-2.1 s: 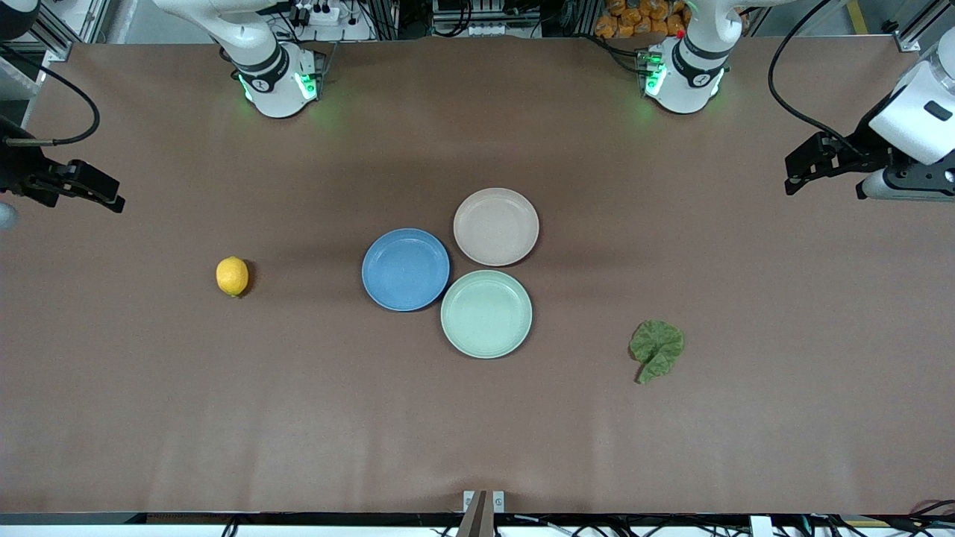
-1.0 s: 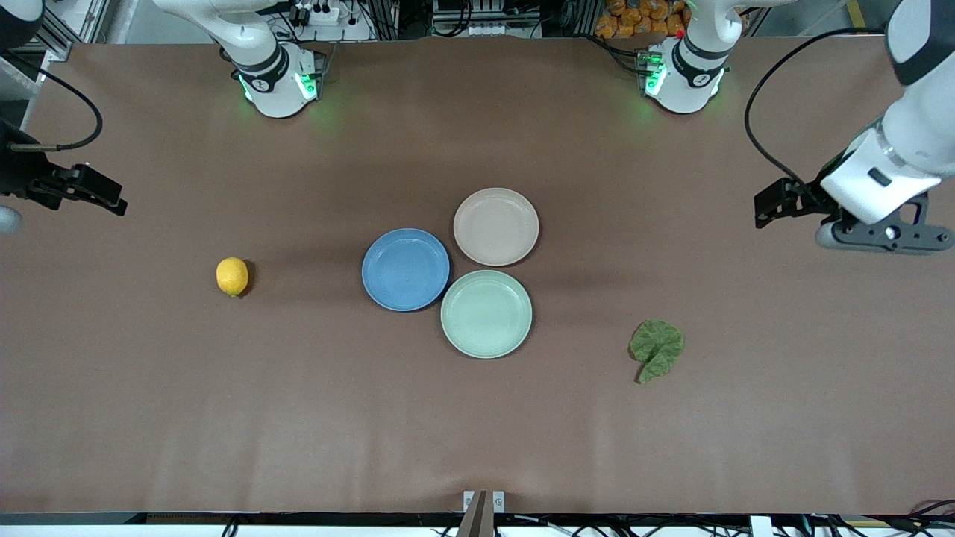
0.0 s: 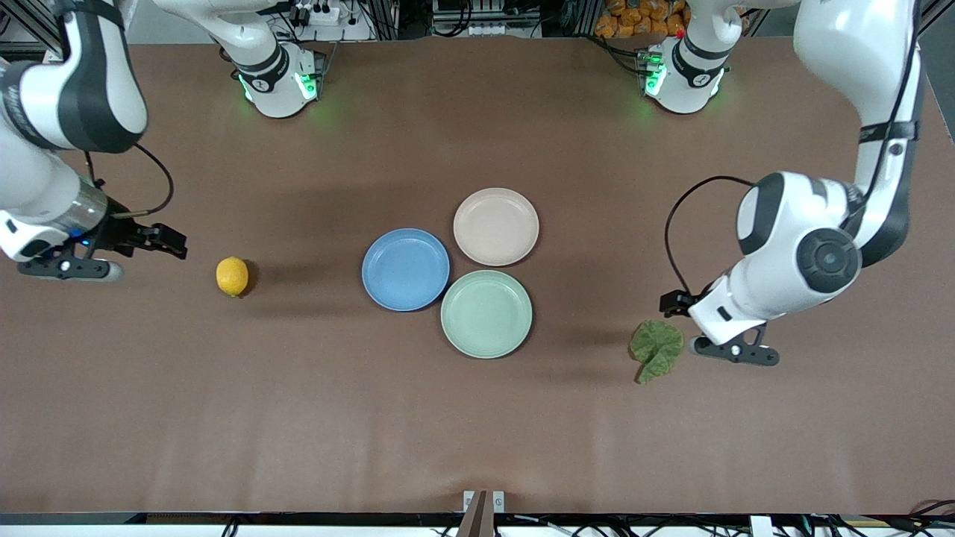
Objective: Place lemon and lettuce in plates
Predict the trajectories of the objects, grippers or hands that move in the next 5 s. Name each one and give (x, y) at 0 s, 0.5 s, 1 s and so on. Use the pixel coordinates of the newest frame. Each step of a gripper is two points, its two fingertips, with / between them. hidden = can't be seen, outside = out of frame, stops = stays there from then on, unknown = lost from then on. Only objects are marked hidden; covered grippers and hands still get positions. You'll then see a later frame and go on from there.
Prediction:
yellow lemon: (231, 276) (231, 276) (231, 276) (231, 276) (231, 276) (231, 276) (232, 277) (239, 281) (273, 286) (323, 286) (369, 284)
robot's left gripper: (667, 315)/(714, 322) (636, 322)/(679, 334) (627, 332)/(666, 349) (624, 333)/(662, 351) (625, 333)/(662, 350) (634, 341)/(672, 359) (635, 341)/(673, 360) (631, 338)/(668, 357) (631, 338)/(667, 356) (643, 348)/(658, 355) (641, 351)/(643, 352)
robot's right gripper: (135, 252)/(183, 254) (172, 262)/(215, 263) (184, 268)/(225, 270) (199, 273)/(237, 277) (211, 276)/(247, 280) (217, 279)/(252, 284) (227, 282)/(249, 285) (232, 286)/(254, 288) (267, 293)/(289, 296) (320, 288)/(343, 291) (368, 286)/(391, 290)

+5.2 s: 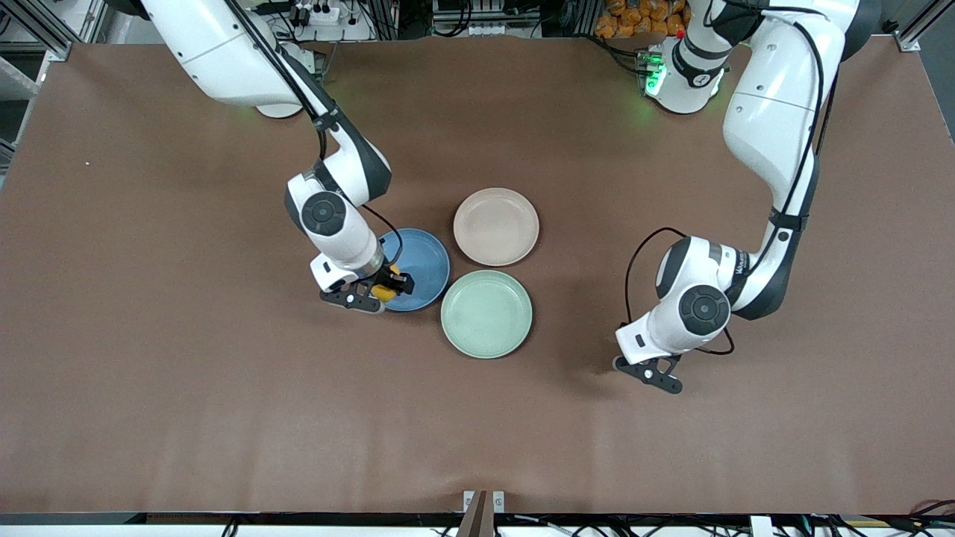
yellow lemon: (385, 283) (400, 278) stops
robot's left gripper: (637, 349)/(640, 350) (611, 312)/(614, 313) (577, 268)/(580, 269) (521, 221)/(524, 222) (501, 208)/(504, 208) (507, 213)/(509, 213) (502, 210)/(507, 210) (485, 214)/(517, 217) (512, 253)/(552, 250) (572, 299)/(615, 295) (631, 321)/(675, 318)
robot's right gripper: (376, 288)/(399, 292) (392, 282)/(414, 287) (388, 280)/(419, 288) (377, 280)/(413, 291) (345, 277)/(386, 290) (265, 293)/(310, 303) (184, 294)/(234, 300) (122, 267)/(174, 271) (90, 227)/(146, 233) (50, 213)/(112, 219) (31, 207)/(96, 213)

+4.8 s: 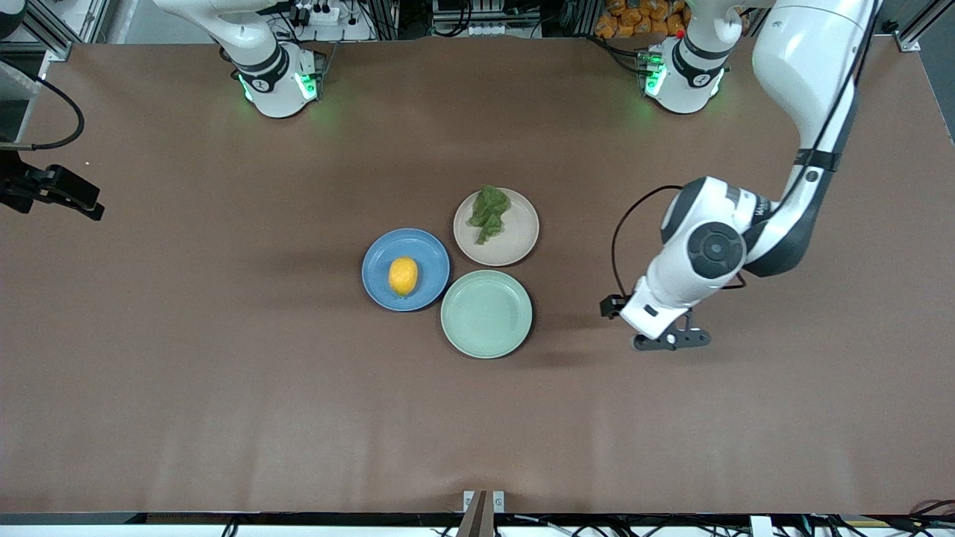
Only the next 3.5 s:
robot's left gripper: (612, 315)/(656, 312) (654, 325)/(698, 323) (685, 306)/(730, 307) (706, 283)/(754, 282) (733, 272)/(786, 271) (762, 233)/(822, 235) (794, 211)/(858, 213) (794, 211)/(857, 213)

